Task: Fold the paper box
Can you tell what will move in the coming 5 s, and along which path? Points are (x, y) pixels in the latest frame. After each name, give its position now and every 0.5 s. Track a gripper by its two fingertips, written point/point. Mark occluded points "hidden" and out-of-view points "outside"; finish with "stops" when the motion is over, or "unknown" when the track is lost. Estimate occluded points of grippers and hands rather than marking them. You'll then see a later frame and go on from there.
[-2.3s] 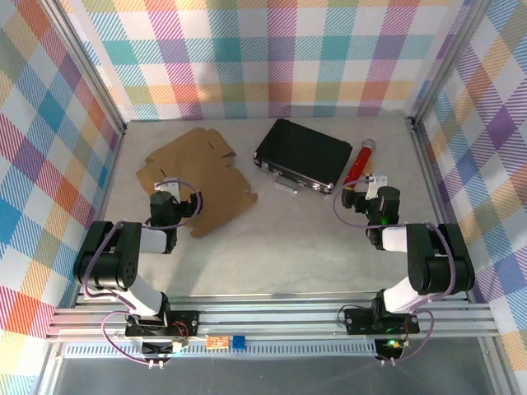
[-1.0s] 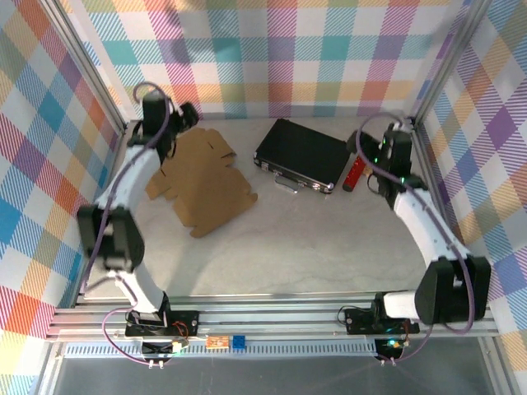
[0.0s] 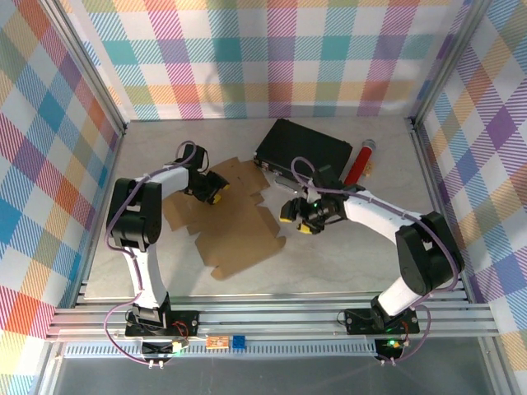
brown cardboard box: (226, 216) (229, 215) (228, 215) (223, 185) (234, 153) (307, 114) (318, 115) (289, 143) (271, 160) (273, 160) (265, 166)
robot's left gripper: (220, 201)/(227, 192) (225, 200)/(231, 191) (225, 199)/(231, 190) (213, 202)/(224, 190) (165, 147)/(183, 125) (181, 140)/(195, 121) (208, 137)/(220, 120) (204, 156)/(222, 140) (218, 140)/(236, 129) (250, 132)/(261, 129) (247, 134)/(247, 134)
robot's right gripper: (282, 220)/(296, 228) (283, 245)/(298, 256) (271, 238)/(279, 248) (253, 233)/(253, 233) (235, 146)/(235, 146) (283, 129)/(283, 129) (279, 160)/(279, 160) (252, 206)/(252, 206) (250, 207)/(250, 207) (252, 208)/(252, 208) (270, 167)/(295, 158)

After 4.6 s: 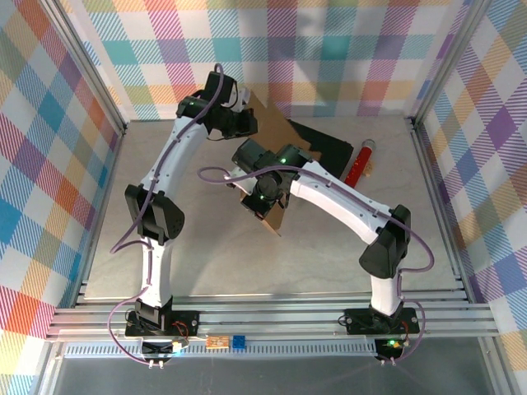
brown cardboard box: (273, 160) (263, 167) (269, 173) (265, 175) (265, 176) (263, 176) (257, 181) (259, 179) (259, 178) (261, 186) (268, 194)
robot's left gripper: (255, 131)/(257, 131) (246, 133)/(246, 133) (251, 145)/(251, 145) (246, 148)/(246, 148) (245, 150)/(245, 150) (243, 150)/(244, 150) (241, 152)/(241, 152) (241, 152)/(241, 152) (241, 150)/(242, 150) (201, 140)/(210, 129) (217, 130)/(217, 114)
robot's right gripper: (254, 209)/(254, 208) (301, 137)/(324, 141) (302, 114)/(302, 139) (295, 119)/(292, 142) (292, 125)/(291, 134) (288, 124)/(287, 137) (283, 143)/(283, 145) (282, 134)/(280, 148) (281, 133)/(281, 134) (287, 135)/(287, 135) (278, 146)/(278, 146)

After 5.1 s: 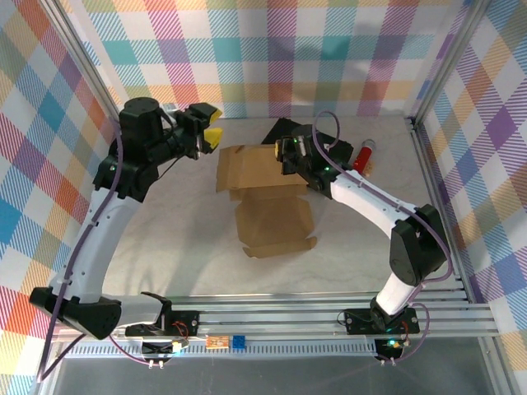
brown cardboard box: (269, 195) (268, 194) (268, 193) (271, 193) (275, 193) (280, 193) (283, 188) (282, 190) (279, 193) stops
robot's left gripper: (221, 129)/(221, 113) (243, 148)/(248, 133) (244, 151)/(252, 136) (258, 148)/(260, 145) (226, 180)/(235, 175) (231, 210)/(247, 207) (242, 200)/(250, 199) (247, 198)/(257, 198) (233, 191)/(255, 193) (235, 201)/(253, 198) (232, 199)/(246, 197)
robot's right gripper: (277, 146)/(277, 146) (277, 145)/(277, 145) (278, 144)/(278, 144) (279, 144)/(279, 144) (288, 139)/(288, 139) (284, 144)/(284, 144) (285, 143)/(285, 143) (286, 142)/(286, 142) (282, 145)/(282, 145) stops

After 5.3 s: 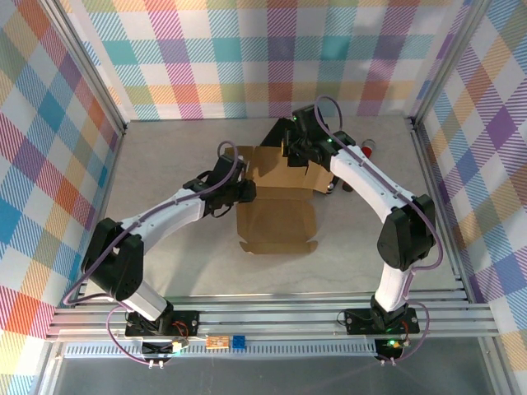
brown cardboard box: (278, 193) (280, 196) (279, 198) (276, 198) (275, 198) (266, 202) (250, 202) (242, 202) (240, 200) (232, 189) (227, 177)
robot's left gripper: (244, 191)/(252, 190) (250, 196)/(261, 197) (204, 169)/(226, 169) (221, 182)/(232, 185) (227, 179)/(232, 181) (213, 176)/(228, 182) (159, 178)/(184, 169) (166, 191)/(181, 175) (183, 203)/(192, 195) (160, 210)/(171, 203) (166, 205)/(172, 201)
robot's right gripper: (283, 149)/(283, 149) (283, 150)/(283, 150) (282, 150)/(282, 150) (279, 149)/(279, 149) (276, 150)/(276, 150) (267, 155)/(267, 155) (235, 161)/(235, 161) (234, 167)/(234, 167) (231, 170)/(231, 170) (216, 165)/(216, 165) (214, 157)/(214, 157)

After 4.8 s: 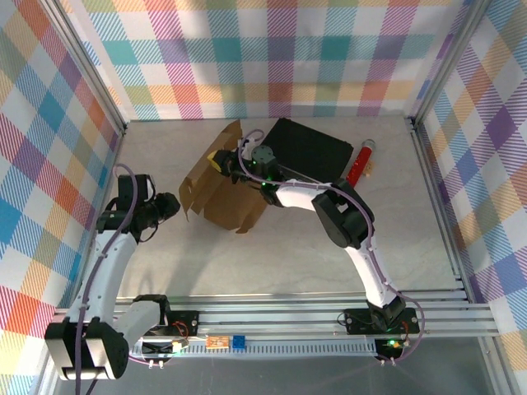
brown cardboard box: (226, 178) (229, 175) (230, 175) (231, 173) (232, 172) (232, 170) (232, 169) (231, 168) (230, 167) stops
robot's left gripper: (166, 209)/(173, 204) (172, 207)/(178, 203) (177, 206)/(186, 204) (187, 199)/(195, 198) (196, 195)/(205, 195) (194, 191)/(205, 189) (192, 188)/(203, 187) (194, 182)/(205, 180) (194, 178)/(203, 177) (195, 175)/(205, 173) (196, 172)/(205, 169)
robot's right gripper: (210, 156)/(210, 156) (214, 157)/(214, 157) (214, 155)/(214, 155) (214, 153)/(214, 153) (214, 153)/(214, 153) (214, 150)/(214, 150) (215, 151)/(215, 151) (213, 148)/(213, 148) (214, 146)/(214, 146) stops

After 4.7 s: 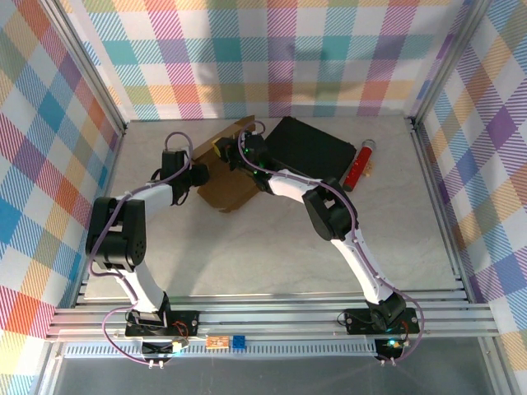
brown cardboard box: (230, 164) (230, 163) (231, 163) (231, 165) (231, 164) (231, 161) (239, 182) (244, 197) stops
robot's left gripper: (196, 174)/(206, 171) (196, 170)/(201, 168) (197, 166)/(198, 166) (197, 166)/(197, 166) (191, 167)/(191, 167) (185, 169)/(186, 169) (192, 188)/(192, 188) (196, 199)/(196, 199) stops
robot's right gripper: (213, 144)/(213, 144) (214, 144)/(214, 144) (215, 141)/(215, 141) (215, 141)/(215, 143) (223, 133)/(230, 151) (270, 117)/(282, 133) (282, 138)/(294, 148) (261, 131)/(272, 140) (256, 146)/(266, 154) (250, 147)/(257, 154) (250, 149)/(254, 153)

